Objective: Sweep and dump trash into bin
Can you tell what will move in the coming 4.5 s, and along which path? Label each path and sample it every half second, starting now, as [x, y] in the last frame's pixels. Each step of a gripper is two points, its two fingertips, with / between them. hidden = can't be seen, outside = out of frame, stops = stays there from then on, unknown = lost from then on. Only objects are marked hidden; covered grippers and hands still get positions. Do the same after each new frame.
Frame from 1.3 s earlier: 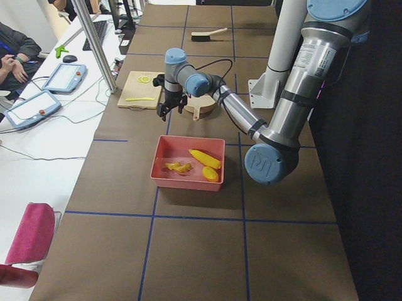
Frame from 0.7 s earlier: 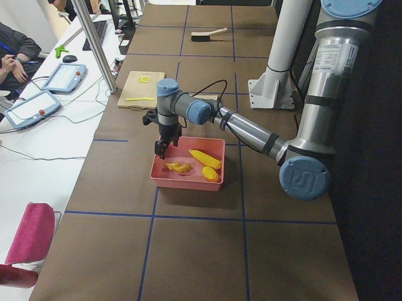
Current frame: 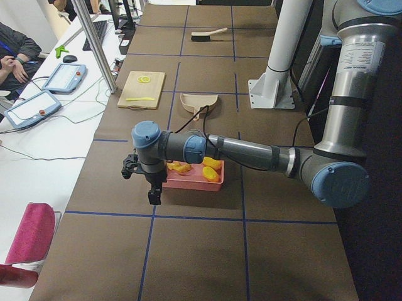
robot's left gripper: [159, 204]/[164, 183] [169, 215]/[171, 194] [169, 218]/[172, 196] [174, 226]/[175, 203] stops

